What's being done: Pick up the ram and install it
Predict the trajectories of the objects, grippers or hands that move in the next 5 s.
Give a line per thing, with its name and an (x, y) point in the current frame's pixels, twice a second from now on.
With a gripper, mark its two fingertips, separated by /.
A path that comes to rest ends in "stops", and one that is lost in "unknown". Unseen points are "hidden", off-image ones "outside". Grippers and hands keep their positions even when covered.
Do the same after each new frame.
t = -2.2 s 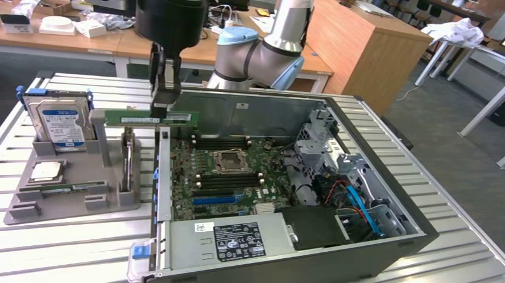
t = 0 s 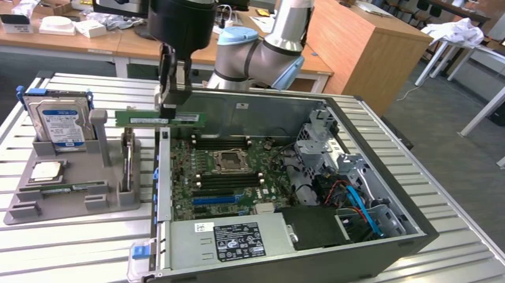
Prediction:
green RAM stick: (160, 119) (162, 119) (164, 119) (166, 120) (167, 120) (169, 120) (170, 120) (172, 121) (174, 121) stops
gripper: (165, 115)/(165, 116) (167, 116)/(167, 116) (169, 116)/(169, 117) (170, 116)/(170, 117) (172, 116)/(172, 117) (174, 116)/(174, 117) (175, 117)/(175, 118) (177, 117)/(177, 118) stops

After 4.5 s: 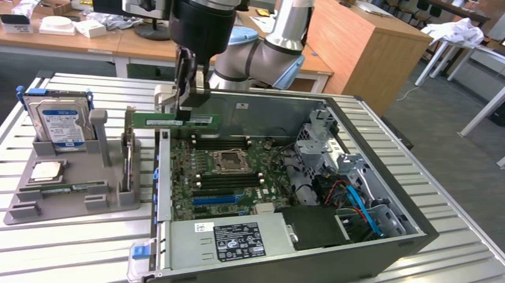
green RAM stick: (176, 121) (177, 121) (178, 121) (178, 121) (179, 121) (180, 121) (181, 122) (181, 122) (184, 122) (187, 123) (191, 123)
gripper: (180, 117)/(180, 118) (180, 118)/(181, 118) (181, 118)/(181, 119) (182, 118)/(182, 119) (182, 118)/(183, 119) (183, 118)/(183, 119) (184, 118)/(184, 119) (186, 118)/(186, 119) (189, 119)/(189, 120) (192, 119)/(192, 120) (195, 119)/(195, 120)

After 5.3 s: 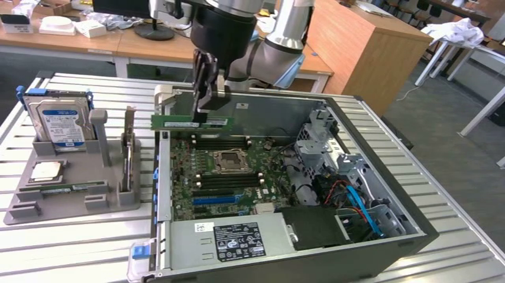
green RAM stick: (193, 123) (195, 123) (198, 123) (201, 124) (203, 124) (206, 124) (208, 125) (209, 125) (211, 125) (214, 125) (216, 125)
gripper: (197, 120)/(197, 120) (199, 120)/(200, 121) (202, 120)/(202, 121) (205, 120)/(205, 121) (207, 121)/(208, 122) (210, 121)/(210, 122) (212, 121)/(212, 122) (214, 121)/(214, 122) (216, 122)/(216, 123) (218, 122)/(218, 123) (220, 122)/(220, 123)

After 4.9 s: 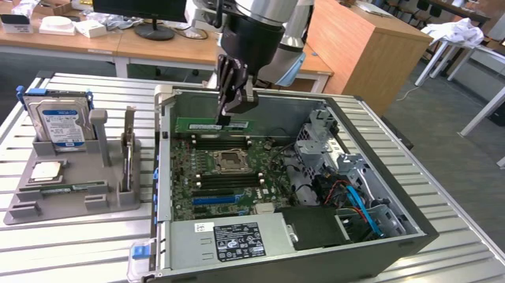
green RAM stick: (215, 125) (218, 126) (220, 126) (222, 126) (224, 126) (226, 126) (228, 127) (230, 127) (232, 127) (234, 127) (237, 127)
gripper: (220, 122)/(220, 123) (222, 122)/(222, 123) (224, 123)/(224, 124) (226, 123)/(226, 124) (228, 123)/(228, 124) (230, 123)/(230, 124) (232, 124)/(232, 125) (234, 124)/(235, 125) (236, 124)/(237, 125) (238, 125)/(239, 125) (242, 125)/(242, 126)

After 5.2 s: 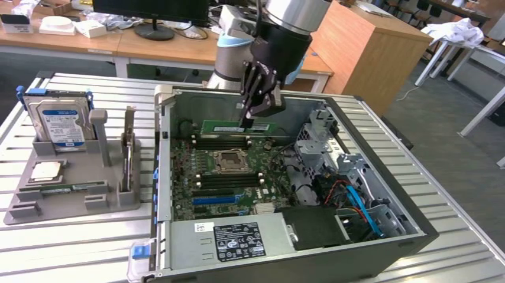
green RAM stick: (238, 127) (242, 128) (246, 128) (251, 129) (255, 129) (259, 129) (263, 129) (267, 130) (268, 130) stops
gripper: (243, 125)/(244, 126) (247, 126)/(248, 126) (251, 126)/(252, 127) (256, 126)/(256, 127) (260, 127)/(260, 128) (264, 127)/(265, 128) (268, 127)/(268, 128) (272, 128)/(273, 129) (276, 128)/(277, 129) stops

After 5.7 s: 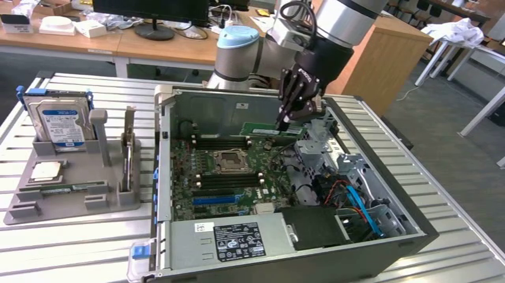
green RAM stick: (275, 130) (280, 131) (285, 133) (285, 133) (284, 133) (282, 134) (278, 135) (273, 137) (270, 138) stops
gripper: (280, 128)/(280, 129) (287, 130)/(287, 130) (289, 130)/(289, 131) (289, 130)/(289, 131) (289, 130)/(289, 131) (284, 131)/(284, 132) (274, 133)/(275, 134) (274, 134)/(274, 135) stops

